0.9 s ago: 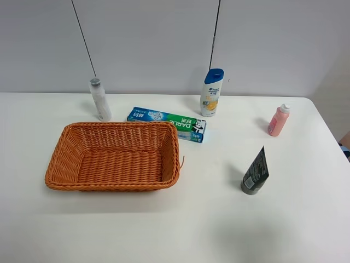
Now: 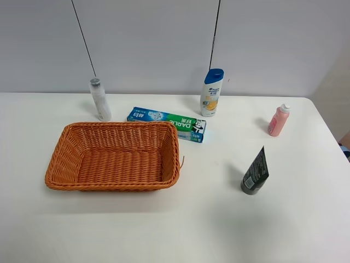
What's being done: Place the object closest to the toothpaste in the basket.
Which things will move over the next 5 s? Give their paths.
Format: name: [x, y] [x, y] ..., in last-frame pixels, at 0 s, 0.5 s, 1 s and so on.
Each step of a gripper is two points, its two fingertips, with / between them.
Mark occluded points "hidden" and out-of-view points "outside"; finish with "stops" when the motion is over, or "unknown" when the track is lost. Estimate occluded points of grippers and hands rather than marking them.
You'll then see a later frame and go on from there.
white shampoo bottle with blue cap: [212, 93] [212, 93] [212, 93] [212, 93] [212, 93] [212, 93] [212, 93] [212, 93] [211, 92] [205, 83] [170, 64]
black robot gripper: outside [299, 70]/[332, 76] [237, 76]/[257, 73] [222, 84]/[236, 85] [205, 91]/[214, 93] [196, 91]/[203, 94] [194, 89]/[201, 93] [195, 88]/[204, 92] [197, 85]/[209, 90] [191, 75]/[203, 80] [153, 59]/[168, 64]

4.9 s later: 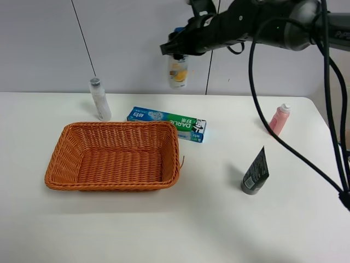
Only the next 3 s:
white shampoo bottle with blue cap: [178, 58] [126, 96] [121, 128] [125, 147] stops
black robot gripper: [162, 53]/[177, 58] [104, 91]/[123, 95] [94, 109]/[109, 111] [95, 117]/[107, 119] outside outside outside

